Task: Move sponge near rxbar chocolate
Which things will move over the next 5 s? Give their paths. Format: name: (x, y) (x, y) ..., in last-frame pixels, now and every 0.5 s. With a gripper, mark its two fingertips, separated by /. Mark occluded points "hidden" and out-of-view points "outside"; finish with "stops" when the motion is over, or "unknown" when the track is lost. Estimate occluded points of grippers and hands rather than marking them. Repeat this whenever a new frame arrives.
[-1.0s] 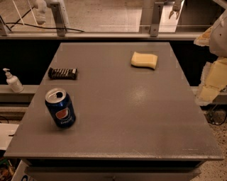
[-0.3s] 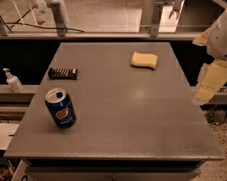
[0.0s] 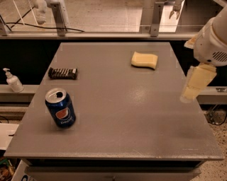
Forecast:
yellow sponge: (144, 60) (144, 60) (144, 60) (144, 60) (144, 60) (144, 60) (144, 60) (142, 61) (141, 61) (129, 66) (116, 75)
gripper with yellow fingers: (184, 100)/(185, 45) (170, 89)/(175, 44) (161, 78)/(172, 42) (153, 72)/(165, 42) (150, 72)/(161, 43) (144, 72)/(155, 46) (140, 71)/(150, 49) (141, 67)/(145, 55) (140, 66)/(144, 55) (129, 71)/(132, 59) (117, 81)/(118, 68)

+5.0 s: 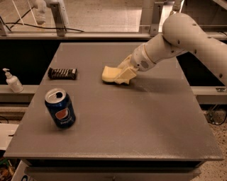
yellow sponge: (116, 75) (104, 80) (95, 80) (88, 75) (88, 73) (92, 73) (93, 75) (92, 75) stops
gripper with yellow fingers: (117, 81)/(118, 68) (105, 86)/(105, 72) (96, 86)/(96, 72) (91, 82)/(89, 67) (90, 80)/(88, 64) (93, 80)/(91, 65) (95, 82)/(92, 67) (94, 82)/(92, 67) (94, 82)/(92, 67) (94, 85)/(92, 63) (95, 93)/(94, 55)

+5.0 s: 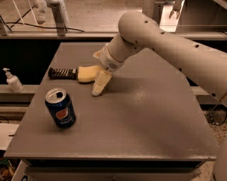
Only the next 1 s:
gripper with yellow fingers: (95, 93)/(94, 55) (97, 90)/(96, 52) (106, 82)/(106, 47)

